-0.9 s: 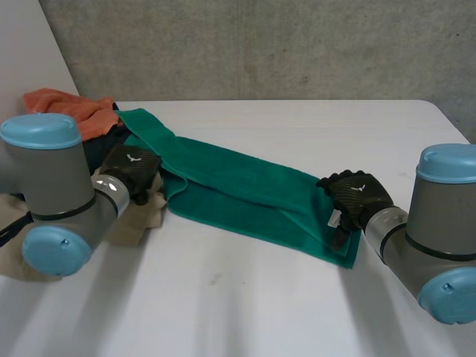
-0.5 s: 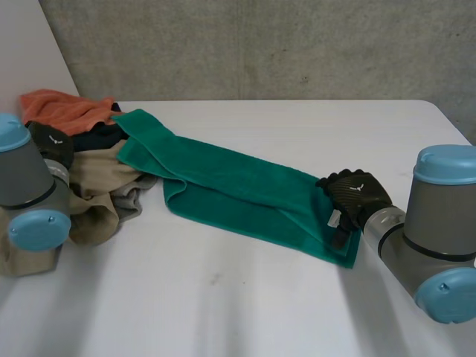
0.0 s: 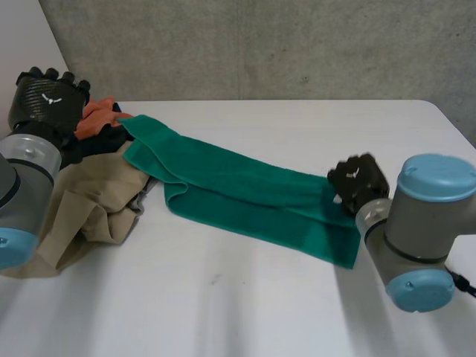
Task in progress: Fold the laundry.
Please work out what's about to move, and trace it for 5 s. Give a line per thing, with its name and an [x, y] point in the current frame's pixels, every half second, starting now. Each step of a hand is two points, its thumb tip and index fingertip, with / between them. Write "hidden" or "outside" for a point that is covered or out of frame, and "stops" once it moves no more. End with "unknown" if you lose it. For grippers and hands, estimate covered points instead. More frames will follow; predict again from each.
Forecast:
green towel: [241, 193] [289, 167] [274, 181] [265, 193] [264, 200] [264, 207] [264, 204] [251, 118] [255, 141] [269, 194] [279, 195]
left robot hand: [77, 145]/[86, 100] [176, 186]/[187, 128] [184, 185]/[198, 143] [185, 191]/[199, 159] [174, 206]/[187, 176] [163, 221]/[175, 193] [158, 192]/[170, 165] [137, 102]/[148, 73] [153, 164]/[164, 136] [166, 217]/[178, 192] [154, 188]/[167, 163]
right robot hand: [344, 208]/[332, 186] [314, 52]/[320, 30] [362, 105]/[362, 90] [389, 148]/[385, 137] [386, 174]/[380, 162] [383, 201]/[375, 188] [392, 200]/[382, 186] [428, 102]/[418, 88] [426, 149]/[415, 135] [421, 207]/[409, 195] [438, 187]/[425, 176]

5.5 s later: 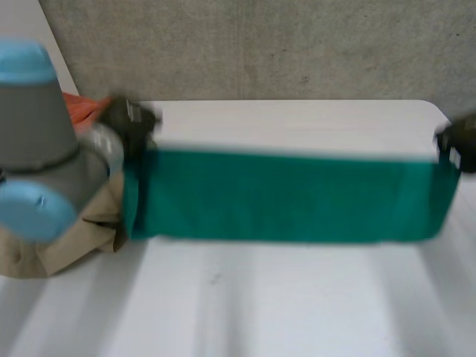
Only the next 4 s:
green towel: [289, 196] [253, 161] [240, 140] [238, 146] [218, 163] [258, 198] [278, 145] [275, 93] [281, 182]
left robot hand: [142, 159]/[156, 134] [155, 187]/[170, 159] [166, 190]/[182, 161] [171, 150]/[190, 119] [168, 115]/[188, 83] [154, 150]/[169, 125] [145, 170]/[157, 150] outside [156, 222]/[170, 196]
right robot hand: [455, 167]/[442, 156] [444, 177]/[432, 169] [416, 195]/[404, 167] [358, 222]/[350, 163] [322, 229]/[319, 179] [399, 186]/[391, 160] [445, 160]/[434, 150] outside [445, 209]/[438, 197]

